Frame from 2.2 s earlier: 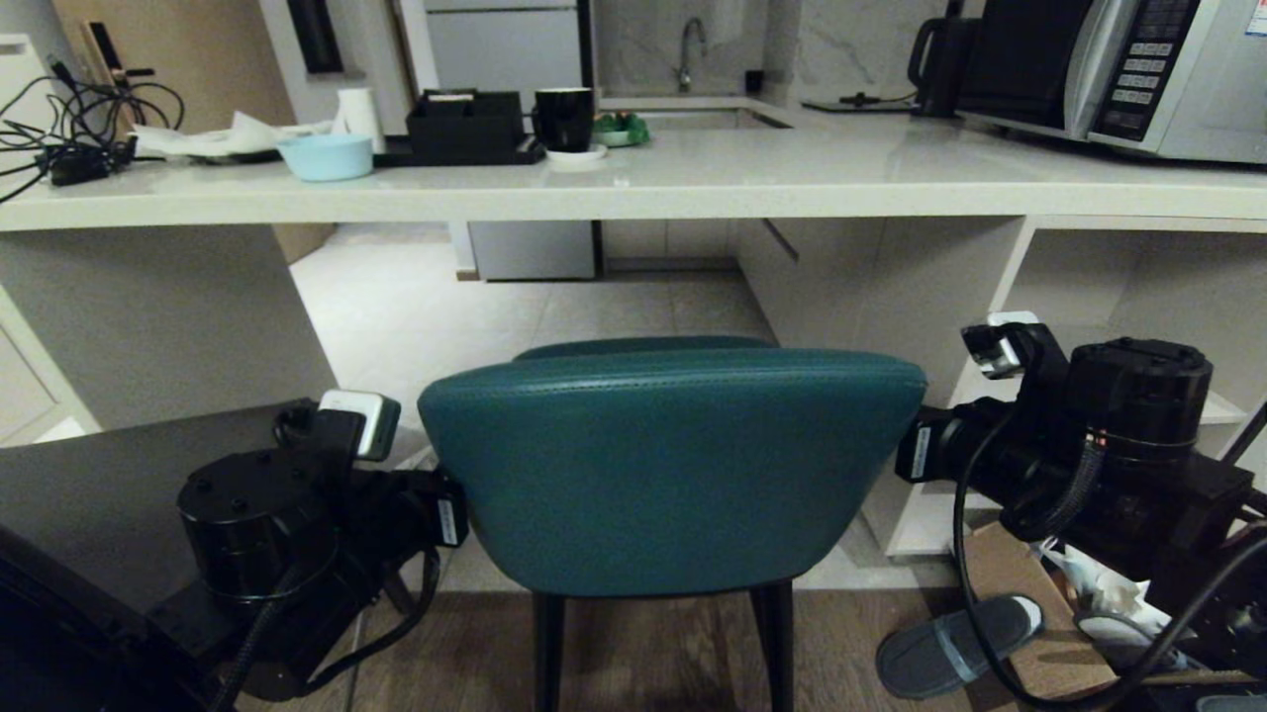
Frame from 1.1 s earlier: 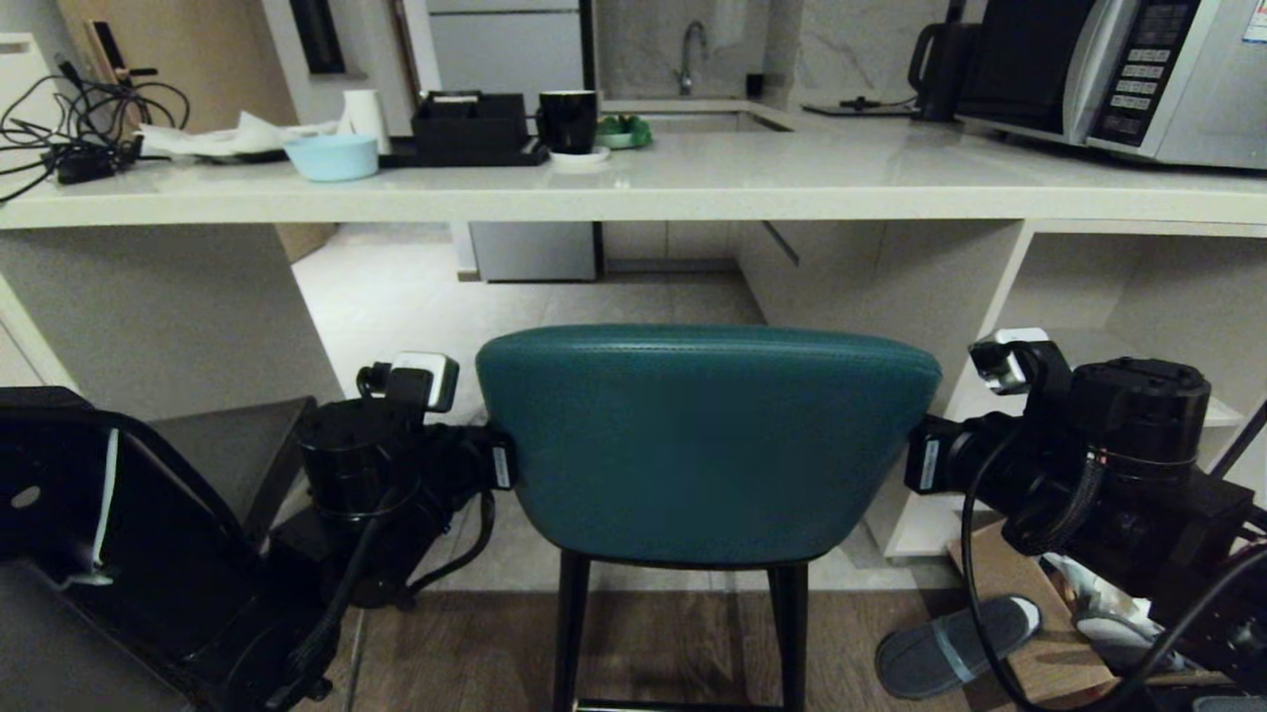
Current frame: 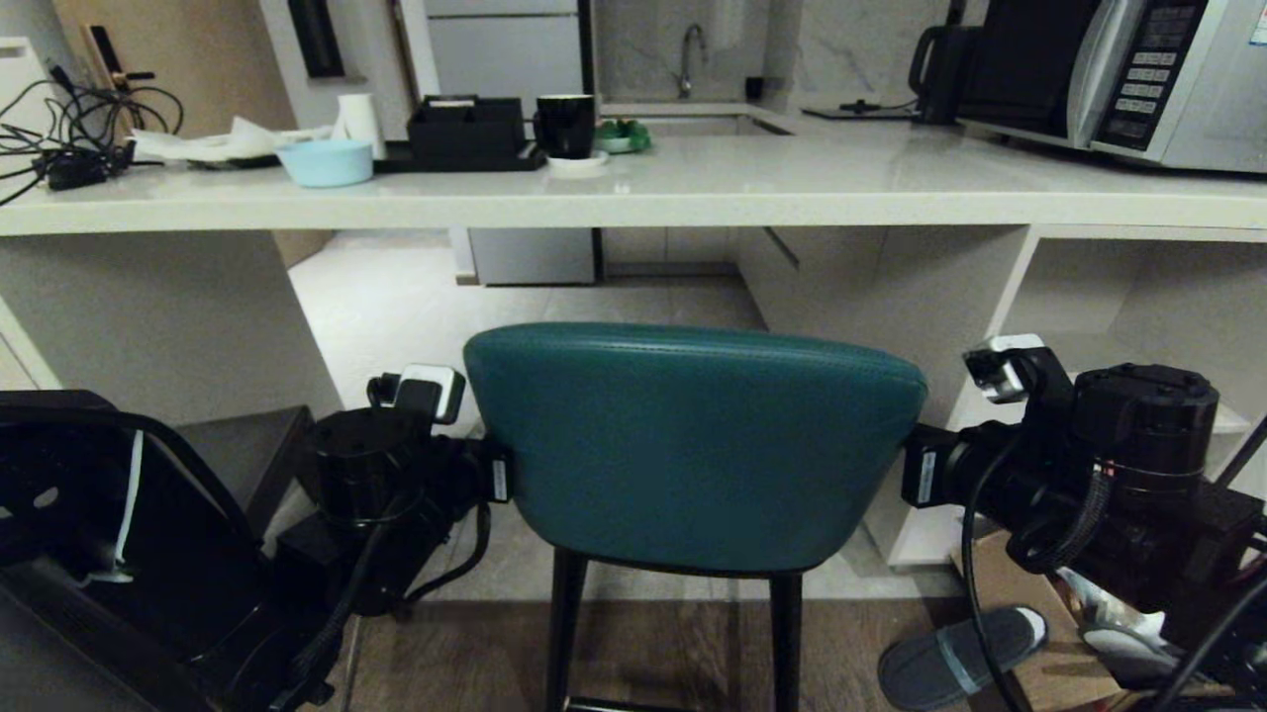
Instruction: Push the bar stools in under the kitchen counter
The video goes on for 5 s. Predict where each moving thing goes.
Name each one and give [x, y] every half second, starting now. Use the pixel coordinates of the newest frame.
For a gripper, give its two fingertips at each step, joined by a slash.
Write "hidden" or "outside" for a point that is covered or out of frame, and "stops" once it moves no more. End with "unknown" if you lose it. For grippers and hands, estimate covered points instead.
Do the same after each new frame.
teal bar stool: [689, 510] [687, 510] [691, 506] [693, 502] [693, 502] [693, 502] [723, 498] [757, 494] [767, 492] stops
grey bar stool: [125, 578] [108, 603] [95, 633] [103, 643] stops
left gripper: [535, 423]/[538, 435] [535, 421]/[539, 433] [538, 417]/[542, 429] [528, 420]/[532, 431] [478, 426]/[482, 437] [452, 403]/[456, 413] [508, 386]/[512, 396] [543, 389]/[547, 399] [531, 388]/[537, 397] [517, 386]/[523, 394] [421, 342]/[427, 352]
right gripper: [883, 413]/[879, 423] [879, 411]/[875, 421] [875, 400]/[871, 409] [879, 396]/[875, 406] [915, 401]/[911, 411] [943, 400]/[939, 409] [944, 400]/[940, 409] [952, 399]/[949, 409] [966, 398]/[962, 408] [979, 398]/[975, 408] [1003, 409]/[999, 419]

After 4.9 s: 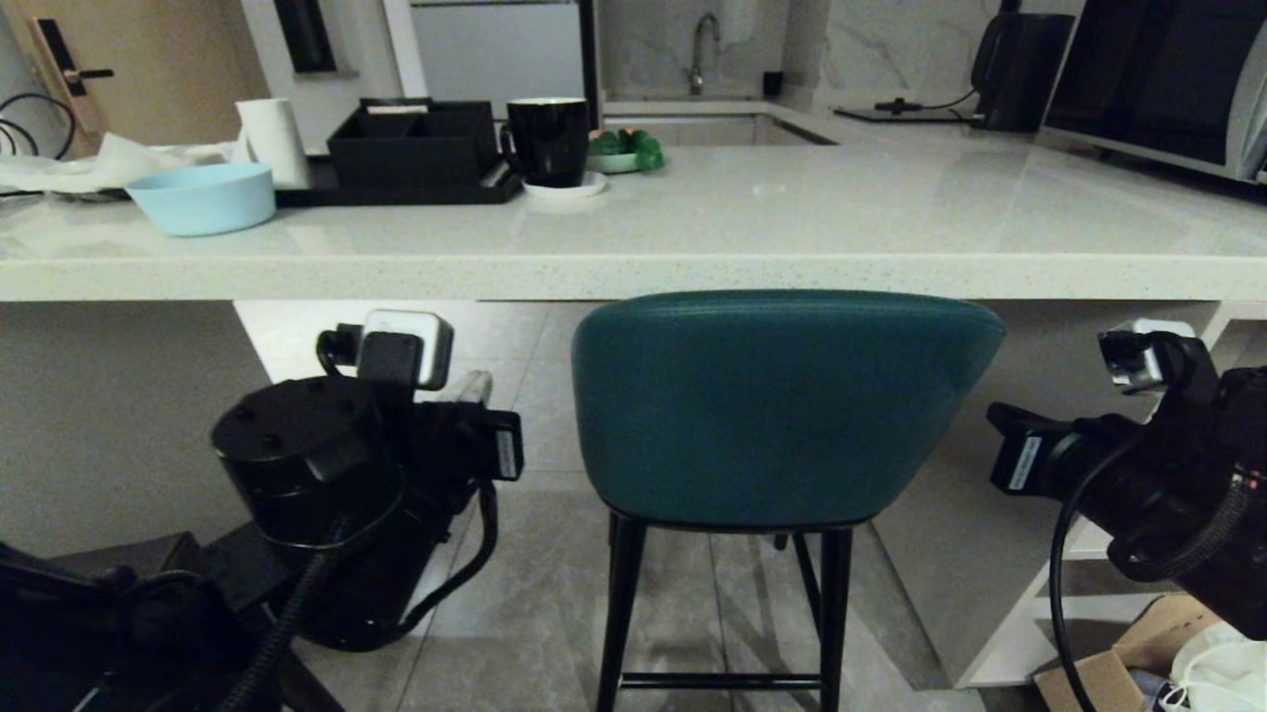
teal bar stool: [776, 490] [776, 490] [776, 490] [776, 490] [776, 490] [776, 490] [776, 490] [776, 490] [776, 490] [772, 485] [759, 464]
grey bar stool: [103, 643] [103, 643] [103, 643] [103, 643] [103, 643] [103, 643] [103, 643] [103, 643] [103, 643] [109, 636] [125, 616]
left gripper: [481, 372]/[487, 382] [255, 259]/[262, 270] [31, 303]/[39, 317] outside outside outside outside outside outside outside outside
right gripper: [994, 403]/[990, 413] [1027, 426]/[1023, 436] [1083, 448]/[1077, 460] [1205, 490]/[1199, 501] outside outside outside outside outside outside outside

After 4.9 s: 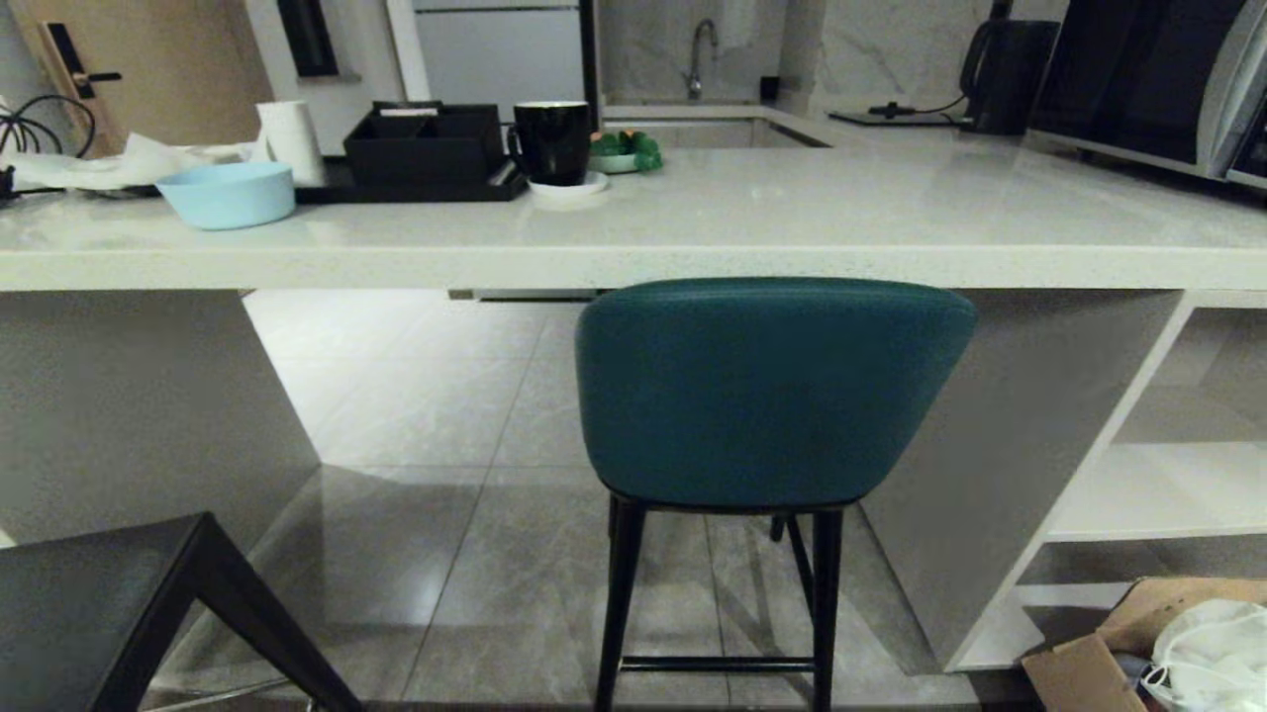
teal bar stool: [766, 477] [741, 429] [721, 393] [708, 366] [723, 363] [742, 362] [793, 360] [831, 360] [820, 346] [811, 336] [821, 336]
grey bar stool: [119, 625] [140, 591] [158, 566] [173, 547] [183, 547] [194, 548] [225, 548] [254, 548] [266, 533] [271, 526] [288, 528]

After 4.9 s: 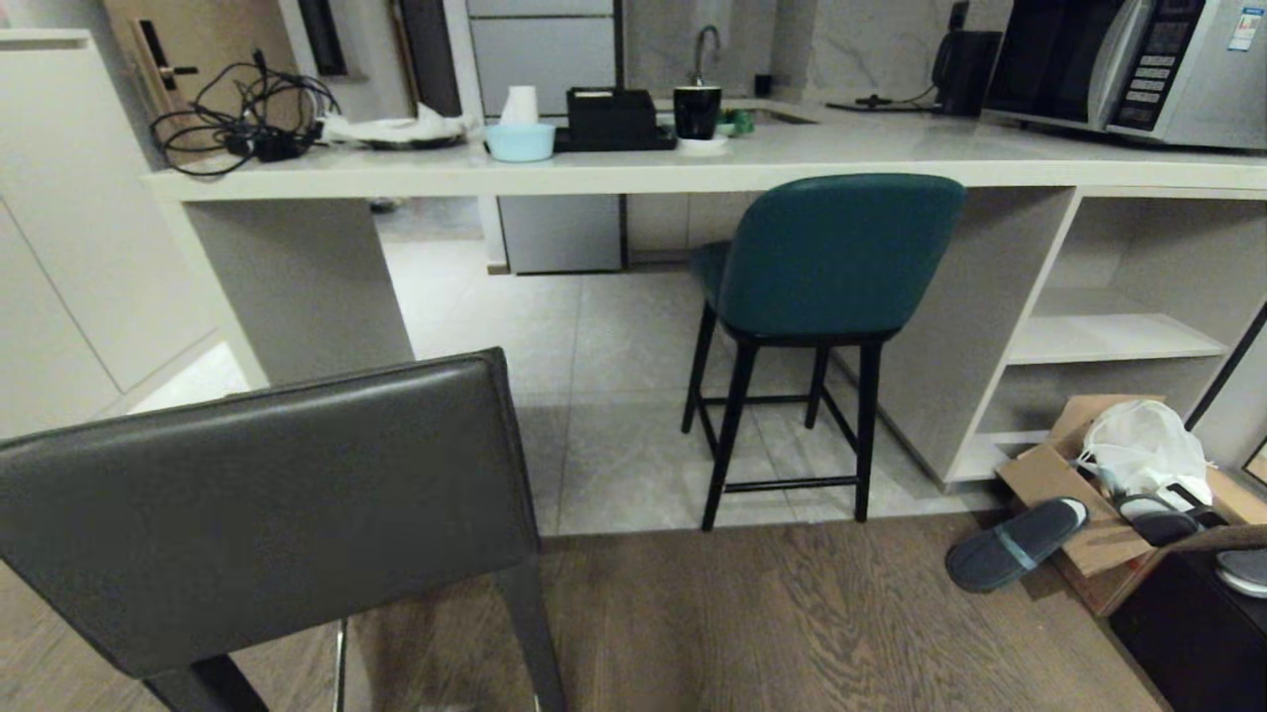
teal bar stool: [816, 336] [858, 334] [898, 332] [919, 331] [940, 330] stops
grey bar stool: [279, 528] [355, 528] [467, 528] [527, 527] [586, 526] [586, 525] [586, 525] [586, 524] [586, 524] [591, 523] [604, 516]
left gripper: outside outside outside outside outside outside outside [187, 505]/[193, 515] [297, 508]/[303, 518] [363, 488]/[369, 498] [384, 457]/[390, 467]
right gripper: outside outside outside outside outside outside outside [871, 366]/[868, 376] [857, 359]/[853, 369] [840, 356]/[836, 366] [824, 367]/[820, 377]

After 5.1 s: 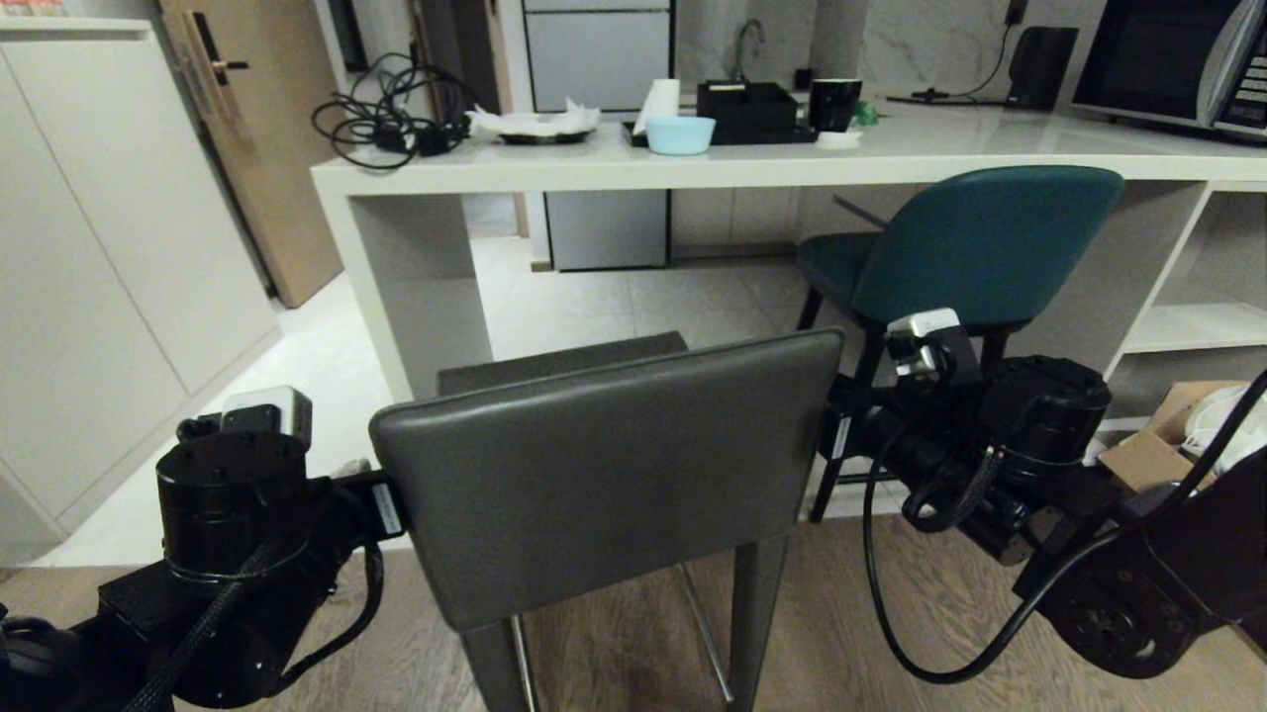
left gripper: [390, 449]/[396, 459] [399, 412]/[404, 422] [408, 394]/[414, 403] [412, 410]/[417, 420] [414, 413]/[420, 423] [417, 391]/[423, 401] [422, 407]/[428, 417] [427, 426]/[433, 436] [438, 434]/[444, 444] [452, 433]/[458, 443] [458, 412]/[464, 421]
right gripper: [820, 370]/[816, 380] [811, 380]/[807, 390] [808, 382]/[804, 392] [806, 382]/[802, 392] [800, 386]/[796, 396] [794, 375]/[790, 384] [782, 375]/[778, 385] stops

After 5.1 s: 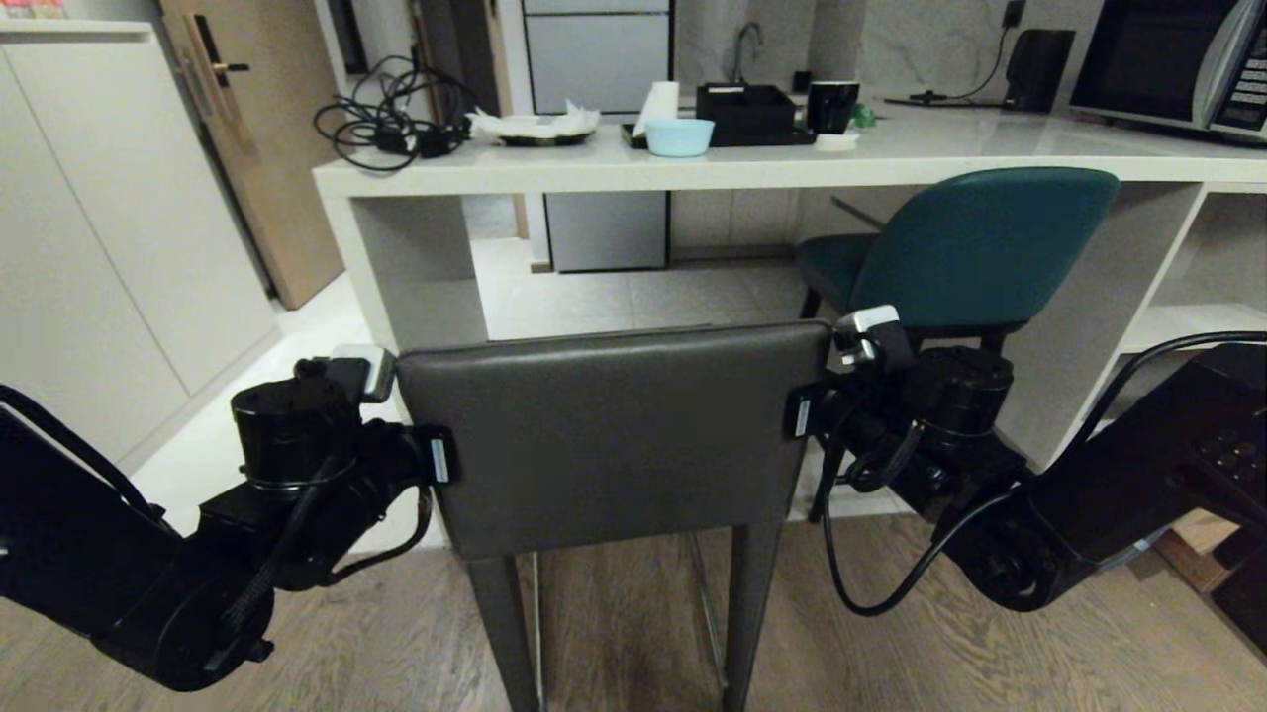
teal bar stool: [942, 326] [942, 326] [949, 331] [962, 339] [991, 362] [1029, 392] [1065, 429] [1076, 448] stops
left gripper: [459, 405]/[465, 415] [454, 396]/[460, 405] [453, 400]/[459, 410] [452, 411]/[458, 421] [451, 415]/[457, 425] [451, 414]/[457, 424] [451, 415]/[457, 425] [448, 421]/[454, 431] [413, 428]/[419, 438] outside outside
right gripper: [772, 380]/[768, 390] [764, 388]/[760, 398] [763, 390]/[759, 400] [764, 390]/[760, 400] [764, 390]/[760, 400] [764, 391]/[760, 401] [766, 396]/[762, 405] [768, 397]/[764, 407] [799, 377]/[795, 387] outside outside

